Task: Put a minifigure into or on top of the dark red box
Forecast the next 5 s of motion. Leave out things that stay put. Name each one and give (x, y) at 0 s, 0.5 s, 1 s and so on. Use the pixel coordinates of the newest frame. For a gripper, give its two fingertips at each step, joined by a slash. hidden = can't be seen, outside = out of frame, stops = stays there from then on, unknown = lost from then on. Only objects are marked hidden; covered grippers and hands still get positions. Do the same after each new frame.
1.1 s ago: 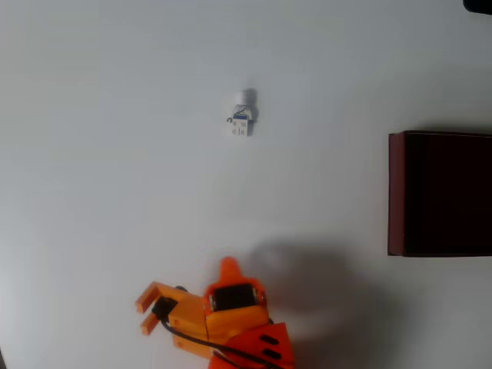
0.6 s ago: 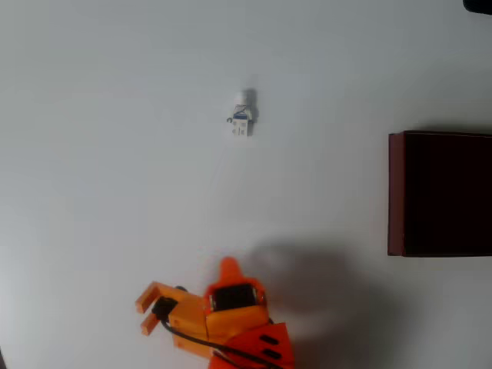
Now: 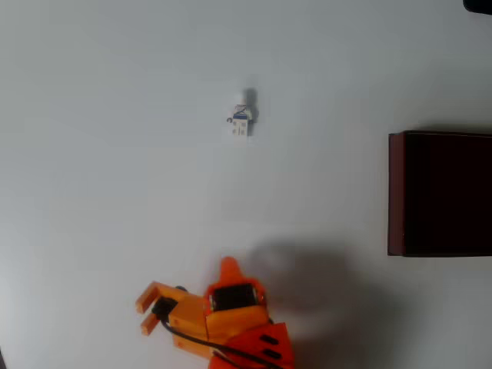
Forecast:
gripper: (229, 261)/(229, 261) (232, 262)/(232, 262) (248, 256)/(265, 245) (231, 235)/(266, 238) (215, 208)/(253, 215) (216, 169)/(252, 173) (218, 144)/(254, 147) (221, 131)/(255, 132) (228, 128)/(254, 129) (231, 130)/(239, 130) (288, 136)/(297, 134)

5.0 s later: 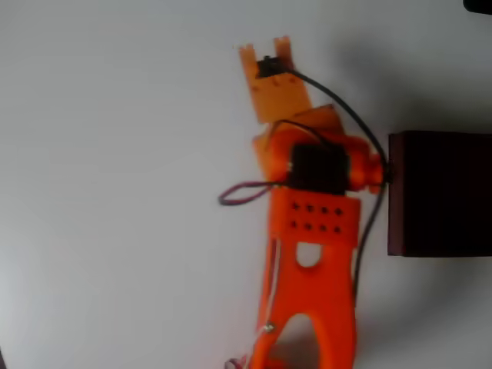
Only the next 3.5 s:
gripper: (288, 136)/(297, 134) (458, 233)/(467, 232) (451, 240)/(481, 238) (351, 240)/(385, 218) (212, 259)/(212, 256) (197, 282)/(197, 282) (191, 287)/(191, 287) (191, 287)/(191, 287)

